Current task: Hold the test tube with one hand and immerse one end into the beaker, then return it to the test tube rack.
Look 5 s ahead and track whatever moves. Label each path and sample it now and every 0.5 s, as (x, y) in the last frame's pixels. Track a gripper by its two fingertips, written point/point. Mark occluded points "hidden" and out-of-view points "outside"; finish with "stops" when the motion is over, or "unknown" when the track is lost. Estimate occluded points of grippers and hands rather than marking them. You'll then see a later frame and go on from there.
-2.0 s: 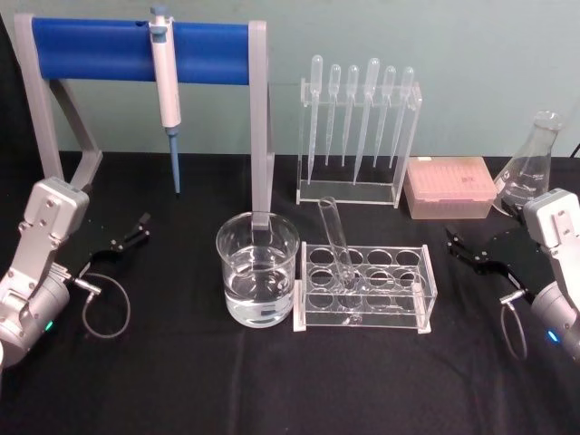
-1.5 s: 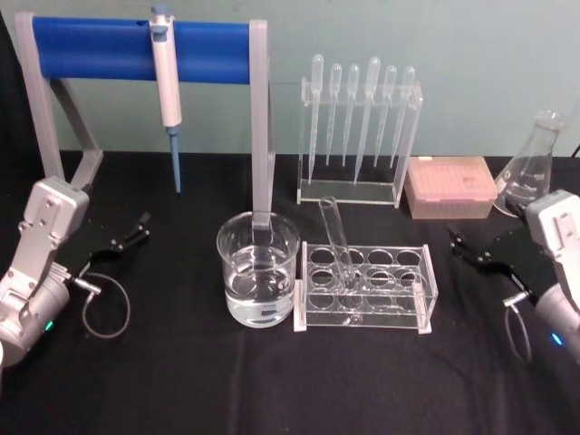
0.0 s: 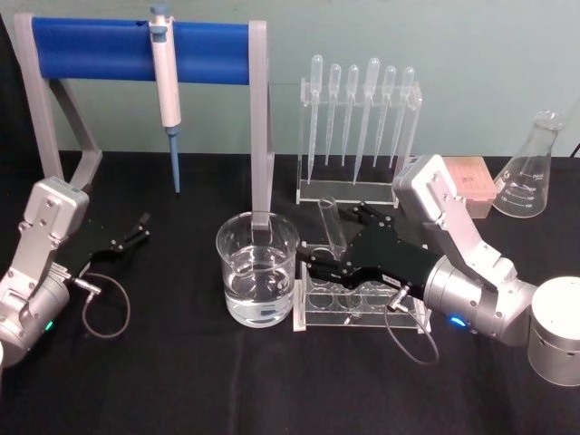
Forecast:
glass test tube: (342, 260) (343, 256) (348, 243) (359, 216) (365, 199) stops
robot's right gripper: (303, 256)/(339, 214) (318, 241)/(337, 219) (334, 215)/(344, 205) (354, 175)/(366, 166) stops

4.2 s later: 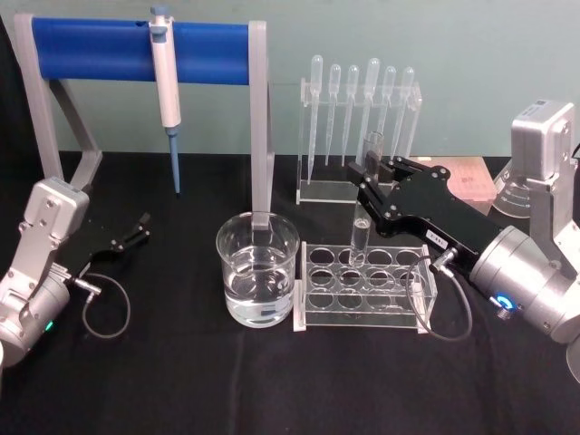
glass test tube: (365, 199) (365, 199) (365, 199) (365, 199) (365, 199) (365, 199) (316, 191) (267, 183) (260, 225) (261, 239) (261, 239)
robot's right gripper: (353, 174)/(365, 165) (353, 174)/(365, 165) (353, 174)/(365, 165) (353, 174)/(366, 165) (353, 174)/(366, 165) (353, 174)/(366, 165) (306, 145)/(319, 135) (243, 148)/(255, 137) (244, 205)/(254, 194) (247, 215)/(258, 205) (247, 214)/(258, 204)

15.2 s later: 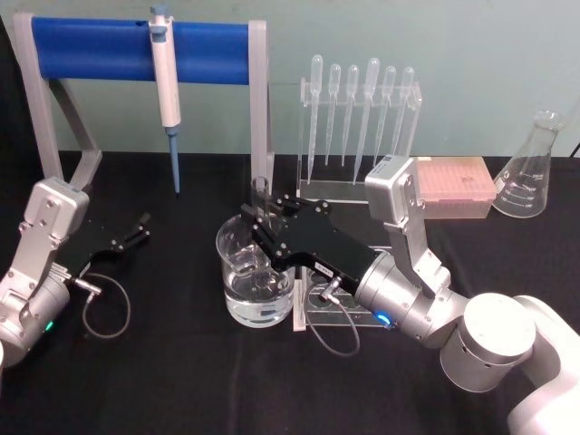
glass test tube: (261, 239) (262, 226) (266, 194) (334, 162) (366, 209) (358, 215) (357, 220) (359, 227) (360, 239) (349, 255) (342, 259)
robot's right gripper: (247, 214)/(257, 204) (247, 214)/(257, 204) (250, 172)/(262, 161) (321, 135)/(334, 124) (357, 186)/(370, 177) (348, 195)/(361, 186) (343, 199)/(355, 189) (351, 204)/(364, 195) (350, 217)/(362, 208) (336, 233)/(348, 224) (330, 244)/(352, 227)

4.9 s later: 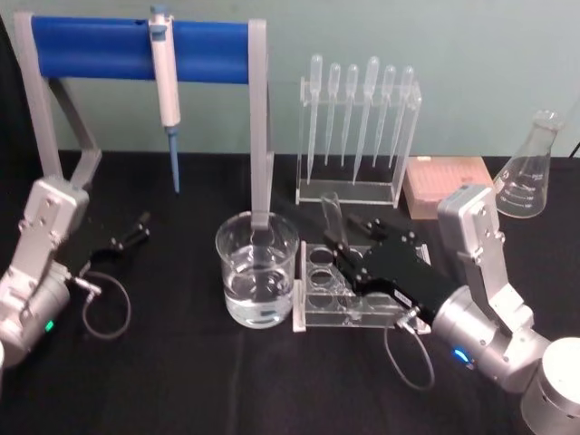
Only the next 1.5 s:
robot's right gripper: (331, 241)/(348, 227) (350, 272)/(393, 242) (440, 250)/(497, 228) (448, 245)/(506, 226)

